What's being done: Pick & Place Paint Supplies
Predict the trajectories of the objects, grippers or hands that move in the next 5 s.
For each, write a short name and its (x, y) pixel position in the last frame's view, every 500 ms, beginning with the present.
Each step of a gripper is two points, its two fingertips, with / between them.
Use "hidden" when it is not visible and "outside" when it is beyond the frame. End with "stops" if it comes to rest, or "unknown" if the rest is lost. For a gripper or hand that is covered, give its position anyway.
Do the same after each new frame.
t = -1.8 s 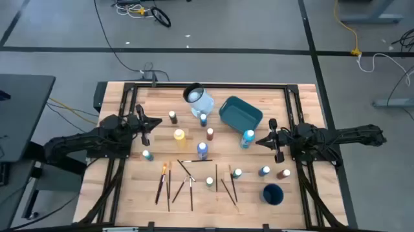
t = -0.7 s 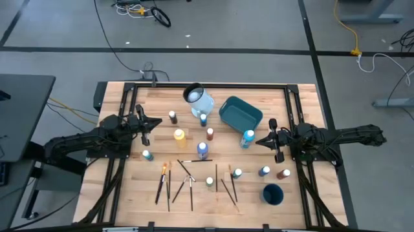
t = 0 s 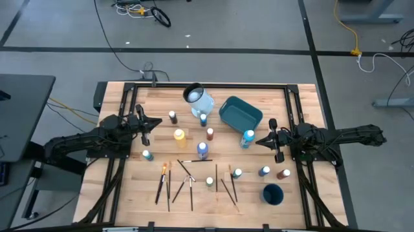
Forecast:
robot's left gripper: (162, 120)/(162, 121) (162, 120)/(162, 121) (162, 120)/(162, 121) (162, 120)/(162, 121) (162, 120)/(162, 121) (162, 120)/(162, 121) (162, 120)/(162, 121) (161, 127)/(161, 128) (155, 117)/(155, 123) (164, 112)/(164, 120) (168, 107)/(169, 114)
robot's right gripper: (256, 143)/(255, 142) (256, 143)/(255, 142) (256, 143)/(255, 142) (256, 143)/(255, 142) (256, 143)/(255, 142) (256, 143)/(255, 142) (256, 143)/(255, 142) (256, 143)/(255, 142) (256, 143)/(255, 142) (259, 129)/(259, 129) (268, 115)/(269, 114)

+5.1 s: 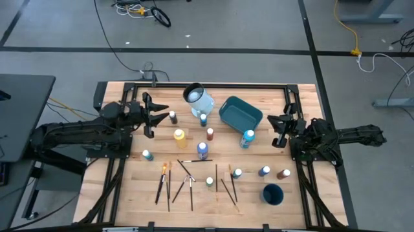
large light blue paint bottle: (247, 139) (247, 139) (247, 139) (247, 135) (247, 123) (248, 114) (241, 106) (234, 103) stops
robot's right gripper: (266, 118)/(267, 116) (254, 132)/(255, 123) (247, 136)/(248, 128) (247, 134)/(248, 129) (254, 116)/(256, 112) (254, 107)/(257, 104) (241, 100)/(245, 97) (230, 96)/(234, 94) (230, 97)/(235, 95) (227, 95)/(234, 90) (206, 133)/(206, 123)

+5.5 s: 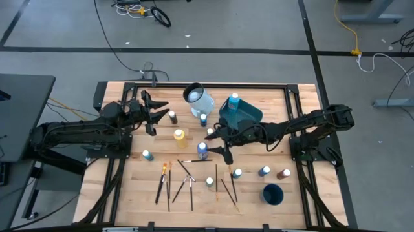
large dark blue paint bottle: (202, 151) (202, 151) (202, 151) (202, 150) (203, 144) (224, 127) (239, 114) (244, 110) (243, 107) stops
robot's right gripper: (206, 149)/(205, 139) (204, 144)/(204, 134) (200, 150)/(200, 140) (200, 148)/(199, 142) (203, 141)/(203, 135) (224, 122)/(225, 116) (237, 108)/(241, 104) (243, 105)/(247, 102) (241, 101)/(246, 99) (240, 102)/(245, 99) (240, 93)/(246, 88)

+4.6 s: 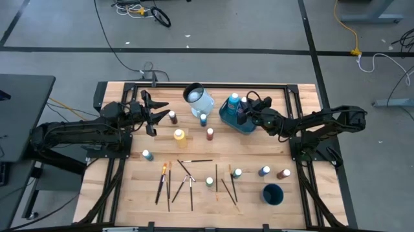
large yellow paint bottle: (180, 138) (180, 138) (180, 138) (180, 138) (180, 138) (180, 138) (183, 136) (189, 133) (197, 131) (205, 129) (210, 128)
robot's left gripper: (169, 104)/(170, 110) (171, 107)/(172, 114) (174, 119)/(174, 125) (181, 128)/(181, 135) (183, 128)/(183, 136) (183, 127)/(183, 136) (184, 129)/(184, 134) (193, 127)/(192, 133) (211, 121)/(211, 127) (214, 120)/(214, 126) (214, 120)/(214, 126)
robot's right gripper: (240, 101)/(245, 98) (237, 98)/(242, 92) (218, 121)/(219, 112) (215, 126)/(217, 117) (215, 126)/(217, 117) (215, 126)/(217, 118) (215, 127)/(217, 117) (215, 129)/(217, 117) (210, 131)/(212, 118) stops

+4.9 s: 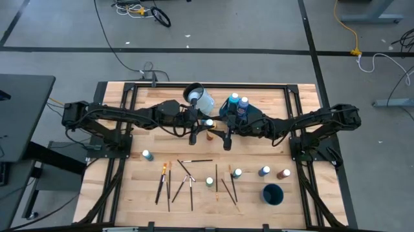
large yellow paint bottle: (210, 128) (211, 128) (221, 119) (235, 117) (248, 114) (254, 111) stops
robot's left gripper: (214, 120)/(214, 126) (212, 116)/(213, 125) (192, 104)/(194, 112) (183, 103)/(184, 110) stops
robot's right gripper: (208, 129)/(210, 119) (209, 130)/(211, 120) (218, 119)/(222, 109) (234, 114)/(241, 107) (246, 112)/(253, 104) (247, 108)/(254, 102) (251, 108)/(258, 103) (252, 107)/(259, 102) (250, 107)/(256, 102) (250, 102)/(260, 95) (241, 109)/(246, 96)

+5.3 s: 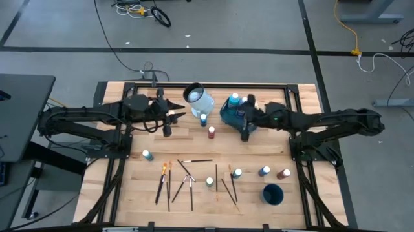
small red paint bottle: (212, 132) (212, 132) (212, 132) (212, 132) (211, 130) (226, 129) (241, 127) hidden hidden hidden hidden
robot's right gripper: (225, 123)/(228, 109) (208, 134)/(210, 122) (209, 133)/(212, 122) (210, 132)/(213, 124) (211, 129)/(212, 125) (223, 123)/(225, 119) (245, 126)/(247, 121) (258, 122)/(260, 118) (264, 117)/(266, 113) (263, 110)/(266, 104) (264, 107)/(268, 100)

